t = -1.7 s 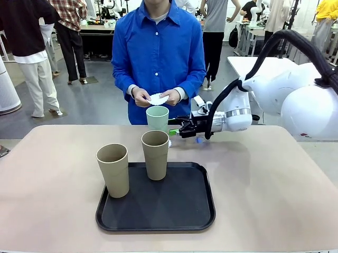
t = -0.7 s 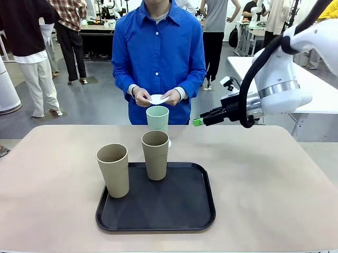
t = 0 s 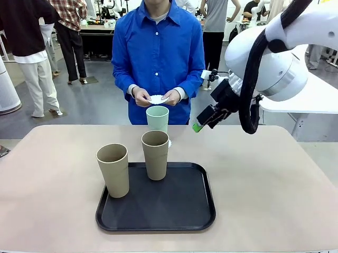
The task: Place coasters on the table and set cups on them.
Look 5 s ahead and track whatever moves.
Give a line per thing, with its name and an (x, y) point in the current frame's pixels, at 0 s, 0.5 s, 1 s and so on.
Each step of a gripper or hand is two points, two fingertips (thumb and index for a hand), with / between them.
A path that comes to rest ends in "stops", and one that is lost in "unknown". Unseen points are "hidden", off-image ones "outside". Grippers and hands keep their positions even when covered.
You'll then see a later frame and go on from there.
white paper coaster: (157, 99) (157, 99) (158, 99) (159, 99) (159, 99) (160, 99) (160, 100) (160, 100) (159, 100) (145, 99) (95, 122)
hand on the left: (151, 100)/(151, 103) (151, 100)/(151, 103) (152, 100)/(151, 103) (153, 100)/(152, 103) (153, 99)/(152, 103) (154, 99)/(153, 103) (154, 100)/(153, 103) (153, 101)/(153, 104) (153, 100)/(152, 104) (139, 99)/(142, 102) (90, 119)/(87, 120)
hand on the right: (162, 99)/(164, 102) (162, 99)/(164, 102) (162, 99)/(164, 102) (162, 99)/(165, 102) (163, 98)/(165, 102) (164, 98)/(166, 102) (164, 99)/(166, 102) (164, 100)/(166, 103) (164, 100)/(166, 103) (165, 99)/(162, 102) (168, 98)/(162, 102)
robot's right gripper: (210, 127)/(196, 130) (214, 125)/(198, 128) (213, 126)/(197, 129) (218, 127)/(201, 130) (287, 139)/(260, 138) (299, 140)/(272, 137) (332, 136)/(331, 119) (326, 146)/(337, 123) stops

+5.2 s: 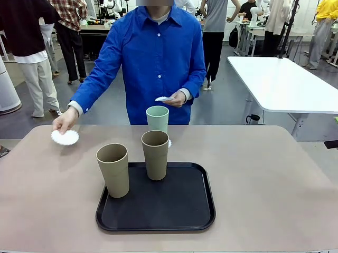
white paper coaster: (65, 137) (59, 151) stops
white paper coaster: (165, 99) (166, 101) (161, 102) (155, 103) (151, 103) (151, 103) (154, 103) (156, 104) stops
hand on the left: (62, 133)/(54, 132) (57, 147)/(47, 143) (118, 115)/(117, 120) (151, 101)/(149, 107) (146, 102)/(147, 106) (146, 102)/(146, 107) (151, 103)/(150, 107) (153, 104)/(151, 107) stops
hand on the right: (171, 98)/(163, 102) (171, 100)/(165, 104) (165, 102)/(163, 105) (158, 103)/(160, 106) (154, 102)/(156, 105) (153, 102)/(156, 106) (157, 103)/(159, 106) (160, 103)/(162, 106) stops
robot's left gripper: outside outside outside outside outside (19, 111)/(14, 122) (53, 132)/(47, 125) (62, 143)/(57, 133) (66, 137)/(63, 128) (69, 140)/(75, 124) (57, 166)/(77, 147)

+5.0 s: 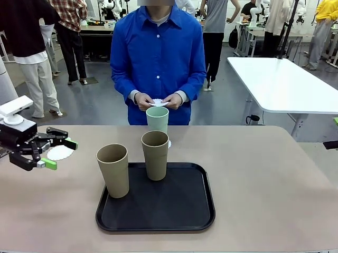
robot's left gripper: (57, 166)/(77, 147) (64, 169)/(84, 151) (66, 170)/(84, 152) (76, 175)/(90, 157) (83, 180)/(97, 162) (90, 176)/(101, 158) (91, 183)/(102, 165) (93, 178)/(100, 159) (94, 179)/(101, 160) (96, 175)/(101, 157) (99, 184)/(105, 166)

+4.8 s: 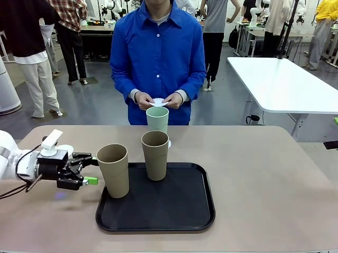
brown plastic cup: (114, 170) (114, 170) (114, 170) (114, 170) (116, 170) (119, 170) (120, 170) (120, 170) (122, 170) (123, 169) (109, 154)
robot's left gripper: (98, 180)/(104, 163) (101, 185)/(107, 167) (102, 185)/(109, 167) (107, 184)/(114, 166) (111, 186)/(118, 168) (116, 186)/(124, 168) (119, 187)/(127, 169) (121, 187)/(128, 168) (129, 181)/(131, 176) (125, 186)/(132, 170) (111, 171)/(119, 154)

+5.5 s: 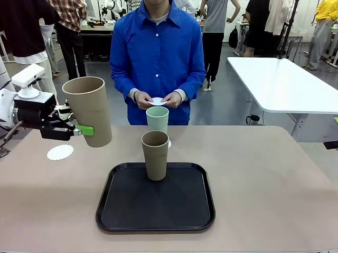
brown plastic cup: (89, 111) (67, 105) (45, 99) (26, 93) (20, 92) (26, 99) (36, 110) (45, 119) (52, 125) (52, 127) (52, 129)
robot's left gripper: (94, 132)/(103, 115) (96, 139)/(105, 123) (65, 118)/(73, 105) (29, 106)/(35, 96) (26, 106)/(31, 95) (30, 110)/(36, 100) (41, 122)/(46, 114) (48, 130)/(53, 121) (55, 137)/(60, 128) (57, 141)/(61, 130) (56, 141)/(61, 131)

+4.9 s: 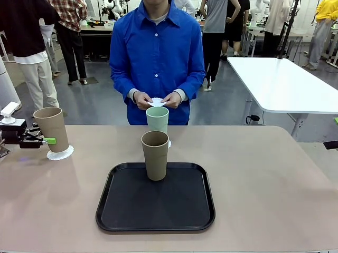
robot's left gripper: (56, 141)/(61, 131) (57, 142)/(61, 132) (56, 144)/(61, 134) (59, 146)/(63, 136) (57, 147)/(63, 136) (56, 149)/(63, 137) (56, 150)/(63, 138) (53, 152)/(61, 140) (45, 152)/(53, 140) (37, 150)/(44, 138) (17, 140)/(21, 128)

